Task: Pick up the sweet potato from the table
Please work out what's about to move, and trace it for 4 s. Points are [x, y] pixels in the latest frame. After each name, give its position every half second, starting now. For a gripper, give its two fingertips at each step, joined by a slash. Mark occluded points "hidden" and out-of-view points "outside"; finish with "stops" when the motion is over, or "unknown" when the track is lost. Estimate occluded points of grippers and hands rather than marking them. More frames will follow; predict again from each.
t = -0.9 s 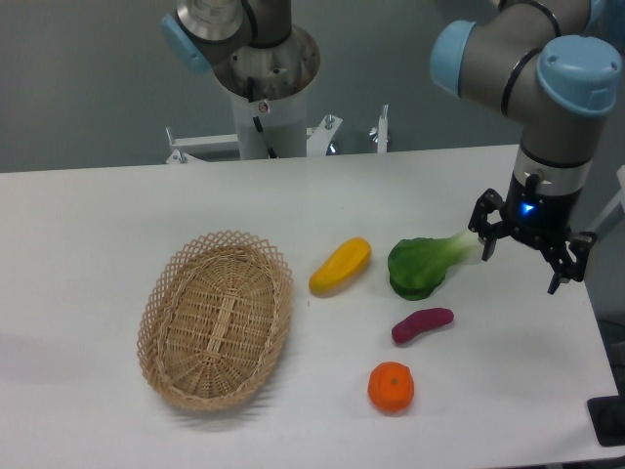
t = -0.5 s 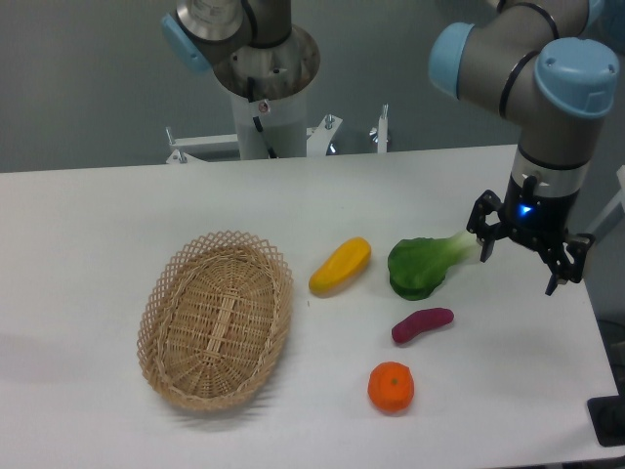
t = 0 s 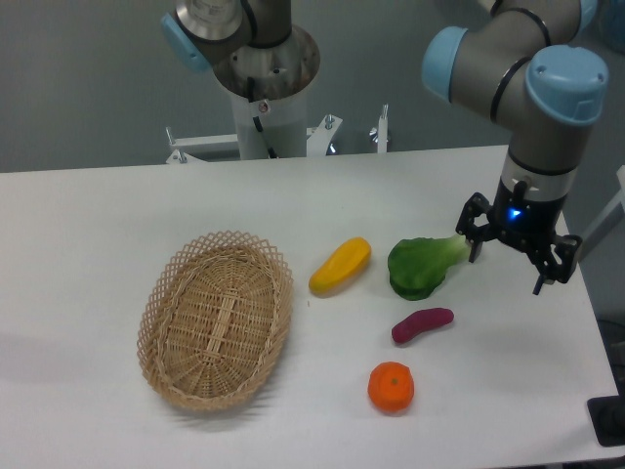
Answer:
purple sweet potato: [422, 324] [422, 324] [422, 324] [422, 324] [419, 320] [440, 323] [477, 319] [526, 269] [549, 236]
gripper: [538, 288]/[479, 259] [486, 300]/[432, 274] [437, 329]/[397, 297] [424, 333]/[388, 299] [415, 328]/[403, 316] [427, 330]/[421, 325] [471, 323]/[463, 317] [520, 274]/[510, 268] [545, 241]/[536, 236]

